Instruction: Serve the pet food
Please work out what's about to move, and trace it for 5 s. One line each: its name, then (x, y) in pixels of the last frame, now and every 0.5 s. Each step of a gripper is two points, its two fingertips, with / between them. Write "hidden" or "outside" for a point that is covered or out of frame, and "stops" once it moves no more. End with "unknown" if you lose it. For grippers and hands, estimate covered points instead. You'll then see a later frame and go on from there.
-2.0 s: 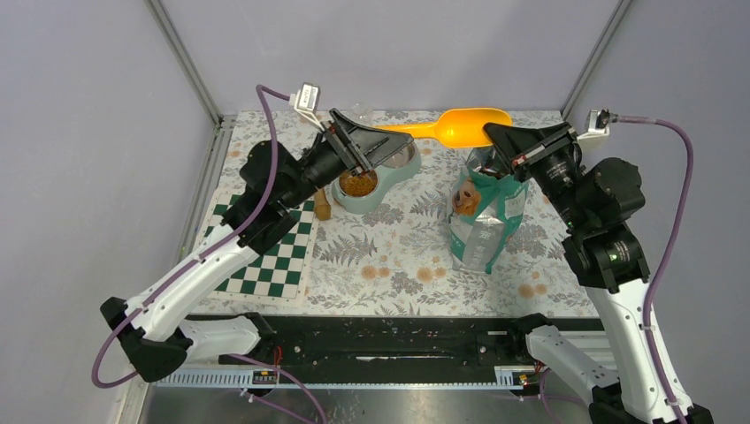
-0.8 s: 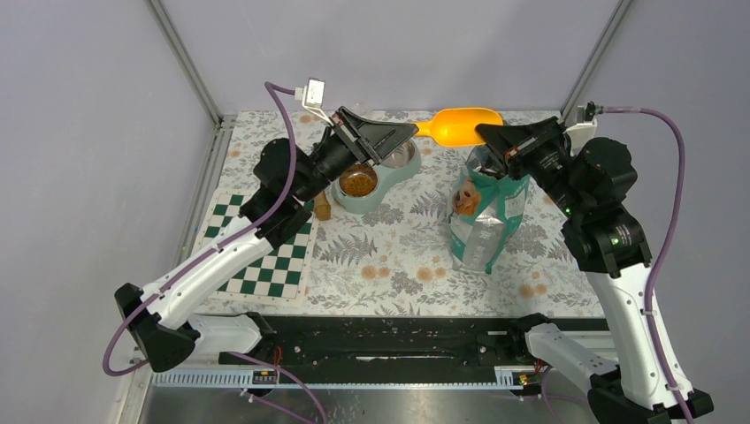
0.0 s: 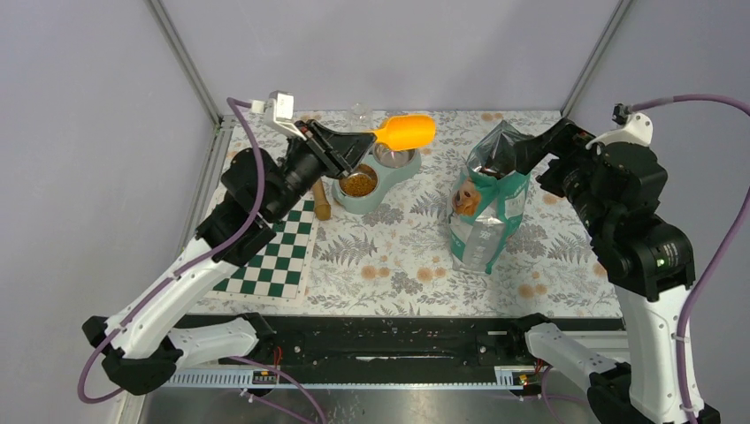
orange plastic scoop: (396, 134) (379, 136) (373, 143) (375, 148) (389, 155) (412, 168) (429, 188) (437, 199) hidden hidden (441, 204)
teal pet food bag: (489, 201) (489, 201) (506, 200) (529, 192) (538, 187) (518, 196) (494, 208) (488, 214) stops
robot's left gripper: (368, 134)/(374, 134) (347, 139)/(354, 139) (342, 144)/(349, 143) (347, 150)/(354, 149) (359, 152)/(366, 152) (387, 160)/(393, 159) (405, 184)/(409, 183) (428, 199)/(434, 198) (443, 214)/(448, 214) (446, 212)/(450, 210) (418, 196)/(421, 193)
robot's right gripper: (516, 143)/(548, 159) (517, 159)/(534, 164) (564, 149)/(564, 149) (574, 131)/(574, 131) (584, 136)/(584, 136) (512, 165)/(512, 165) (472, 183)/(472, 183) (457, 190)/(457, 190) (456, 198)/(456, 198) (461, 202)/(461, 202) (468, 197)/(468, 197)

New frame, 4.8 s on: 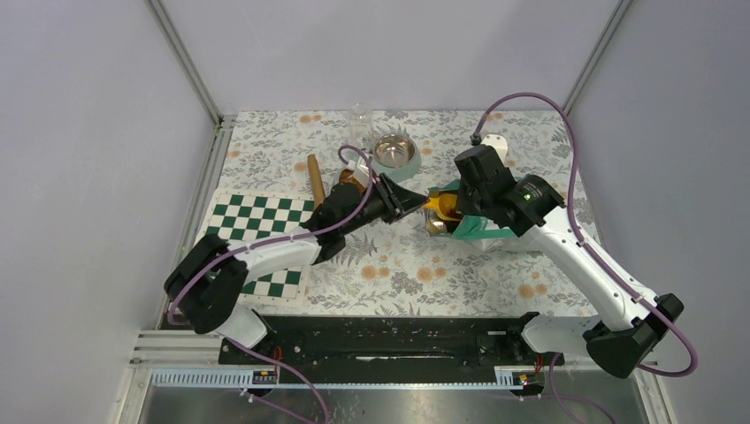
orange plastic scoop: (443, 206) (437, 199) (439, 186) (436, 174) (436, 165) (440, 164) (412, 146) (386, 139) (369, 145) (372, 146) (374, 152)
teal pet food bag: (490, 217) (498, 213) (499, 210) (497, 207) (497, 205) (498, 203) stops
robot's left gripper: (425, 202)/(428, 199) (410, 194)/(413, 191) (410, 180)/(414, 178) (406, 169)/(408, 165) (401, 159)/(402, 154) (406, 161)/(406, 156) (377, 148)/(375, 143) (350, 147)/(349, 142) (346, 152)/(347, 146) (349, 150)/(350, 145) (354, 154)/(357, 149)
robot's right gripper: (464, 201)/(464, 201) (472, 187)/(472, 187) (473, 177)/(473, 177) (478, 166)/(478, 166) (492, 162)/(492, 162) (494, 158)/(494, 158) (500, 153)/(500, 153) stops

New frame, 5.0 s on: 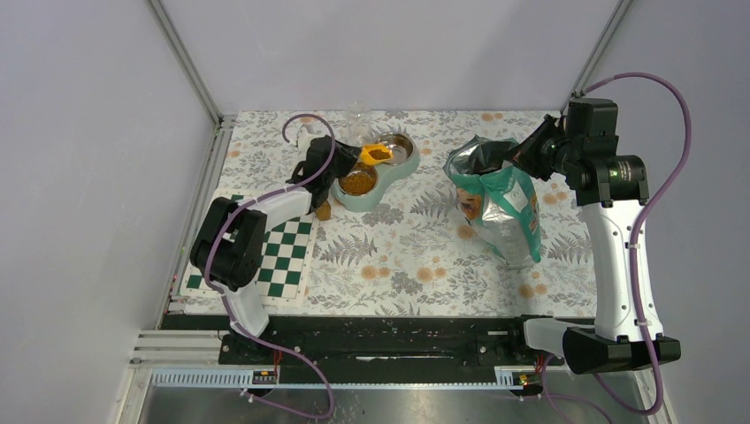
orange plastic scoop: (374, 153) (375, 150) (372, 136) (368, 118) (399, 134) (435, 167) (445, 178) hidden hidden (444, 172) (436, 165)
robot's left gripper: (354, 155)/(358, 150) (358, 151)/(363, 146) (363, 142)/(369, 139) (347, 119)/(354, 115) (373, 134)/(377, 134) (413, 155)/(417, 153) (437, 178)/(443, 176) (453, 184)/(458, 183) (449, 180)/(451, 177) (417, 169)/(419, 165) (408, 162)/(409, 158)
robot's right gripper: (505, 155)/(505, 155) (505, 155)/(505, 155) (505, 155)/(505, 155) (504, 155)/(504, 155) (497, 156)/(497, 156) (489, 161)/(489, 161) (467, 164)/(467, 164) (458, 166)/(458, 166) (463, 168)/(463, 168) (483, 161)/(483, 161) (489, 159)/(489, 159)

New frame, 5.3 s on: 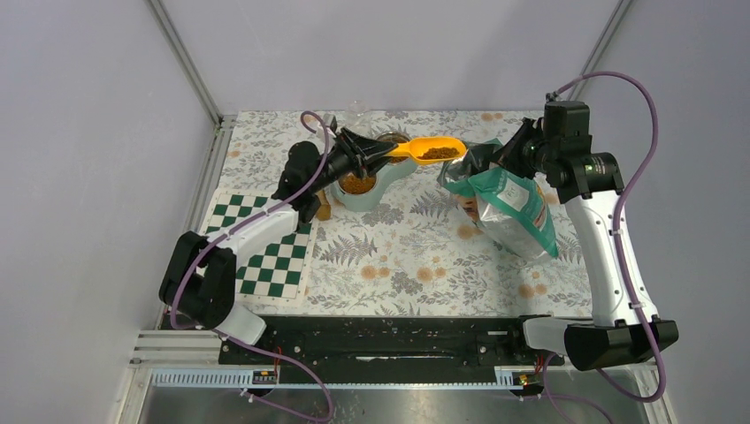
orange plastic scoop: (427, 150) (400, 127) (382, 131) (372, 139) (375, 137) hidden (398, 119) (420, 131) (456, 154) (473, 171) hidden
robot's left gripper: (398, 151)/(397, 145) (369, 132)/(368, 127) (354, 133)/(355, 128) (351, 144)/(352, 139) (356, 137)/(359, 132) (365, 133)/(371, 129) (373, 130)/(380, 127) (399, 106)/(405, 108) (423, 143)/(427, 146) (457, 164)/(462, 163) (476, 174)/(482, 173)
robot's right gripper: (493, 158)/(493, 158) (499, 157)/(499, 157) (501, 156)/(501, 156) (503, 156)/(503, 156) (510, 158)/(510, 158) (511, 159)/(511, 159) (511, 160)/(511, 160) (506, 161)/(506, 161) (506, 161)/(506, 161) (501, 160)/(501, 160) (499, 159)/(499, 159)

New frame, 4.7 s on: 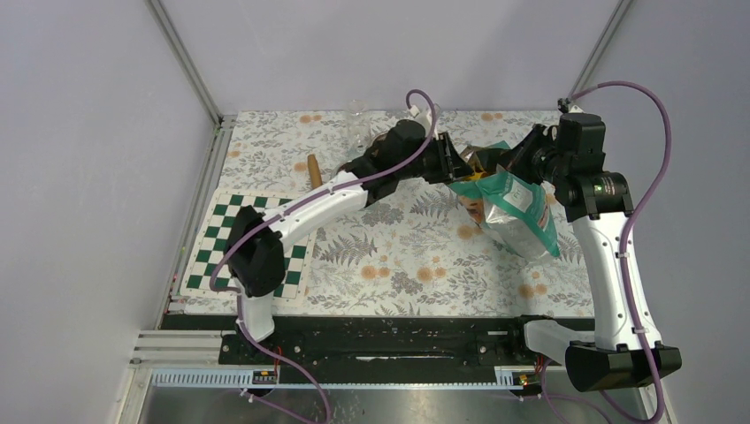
orange plastic scoop: (475, 176) hidden hidden (469, 161) (455, 149) (461, 163) hidden hidden (457, 165) (452, 160) (433, 154)
robot's left gripper: (465, 172)/(471, 171) (479, 178)/(486, 177) (480, 174)/(484, 170) (443, 153)/(444, 147) (424, 142)/(425, 136) (440, 153)/(443, 149) (459, 183)/(465, 181) (481, 183)/(485, 180) (448, 169)/(450, 163) (421, 148)/(423, 143) (408, 147)/(409, 142)
robot's right gripper: (501, 159)/(501, 159) (498, 160)/(498, 160) (498, 161)/(498, 161) (506, 161)/(506, 161) (508, 160)/(508, 160) (505, 160)/(505, 160) (480, 167)/(480, 167) (482, 164)/(482, 164) (486, 164)/(486, 164) (495, 162)/(495, 162) (502, 161)/(502, 161)

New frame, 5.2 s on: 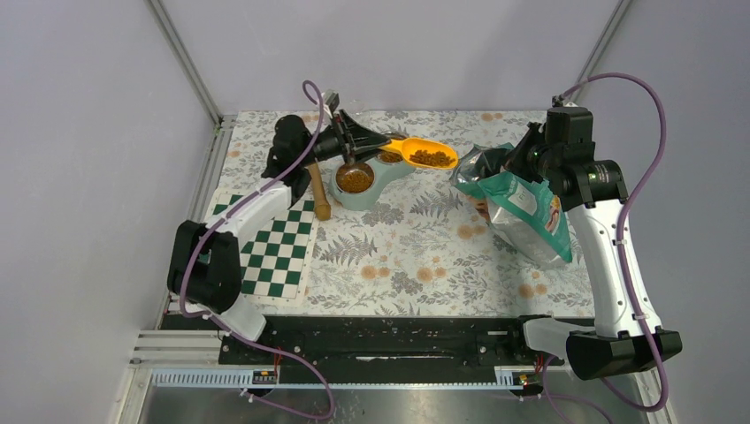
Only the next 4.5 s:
orange plastic scoop: (421, 152) (357, 153) (339, 167) (333, 169) (337, 165) (420, 165) (454, 173) hidden hidden hidden
robot's left gripper: (390, 144)/(390, 139) (329, 153)/(330, 148) (308, 165)/(311, 160) (315, 163)/(321, 160) (321, 160)/(328, 158) (395, 156)/(398, 157) (429, 163)/(433, 164) (459, 188)/(464, 188) (476, 187)/(481, 187) (488, 191)/(492, 191)
robot's right gripper: (503, 161)/(503, 161) (503, 161)/(503, 161) (503, 161)/(503, 161) (503, 161)/(503, 161) (503, 161)/(503, 161) (500, 163)/(500, 163) (494, 166)/(494, 166) (481, 169)/(481, 169) stops

